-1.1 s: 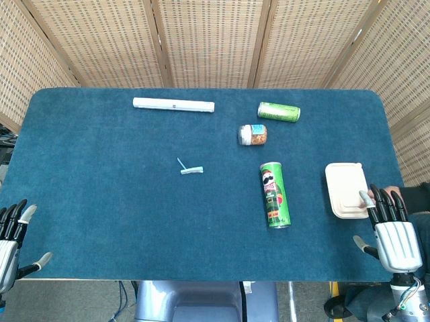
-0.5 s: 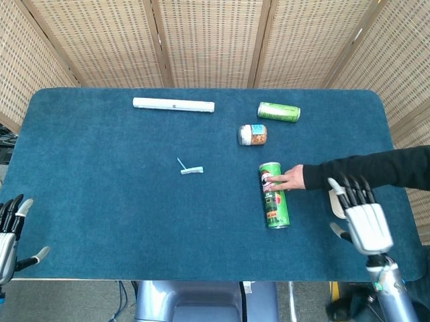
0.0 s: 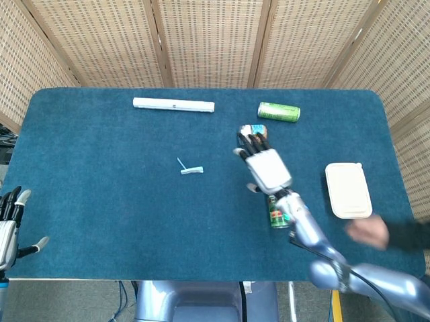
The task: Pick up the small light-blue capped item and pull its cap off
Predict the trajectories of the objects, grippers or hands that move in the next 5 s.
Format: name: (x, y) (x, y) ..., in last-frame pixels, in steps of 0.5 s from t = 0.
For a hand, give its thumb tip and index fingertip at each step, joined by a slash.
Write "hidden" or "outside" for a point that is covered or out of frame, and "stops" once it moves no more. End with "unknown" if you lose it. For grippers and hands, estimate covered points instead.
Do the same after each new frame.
small light-blue item body: (192, 170) (192, 170) (192, 170) (191, 170) (189, 170) (183, 181) (184, 186) (185, 188) (186, 187) (187, 186) (189, 184)
thin light-blue cap: (181, 163) (181, 163) (181, 163) (180, 163) (178, 164) (171, 178) (170, 183) (171, 184) (172, 184) (172, 183) (168, 181)
left robot hand: (48, 238)/(30, 191) (42, 232)/(22, 185) (39, 229)/(18, 184) (39, 228)/(19, 182) (42, 226)/(23, 180) (87, 199)/(88, 160) (142, 189)/(148, 165) (162, 185)/(165, 171) (168, 183)/(170, 175) (171, 184)/(172, 177) (168, 183)/(168, 179)
right robot hand: (247, 185)/(234, 151) (215, 178)/(206, 151) (201, 178)/(192, 157) (196, 174)/(188, 159) (194, 173)/(187, 158) (189, 179)/(180, 167) (189, 183)/(179, 171) (190, 184)/(180, 172) (191, 184)/(181, 172) (192, 183)/(183, 171) (195, 182)/(186, 170)

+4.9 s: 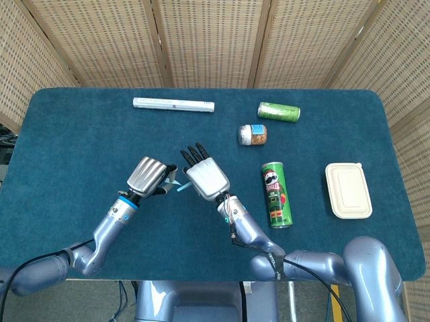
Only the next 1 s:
small light-blue item body: (187, 185) (197, 181) (207, 185)
thin light-blue cap: (172, 182) (154, 178) (116, 188)
left robot hand: (173, 184)/(172, 179) (151, 181)/(150, 176) (112, 181)/(113, 162)
right robot hand: (193, 182)/(184, 170) (203, 179)/(194, 166) (211, 180)/(200, 163)

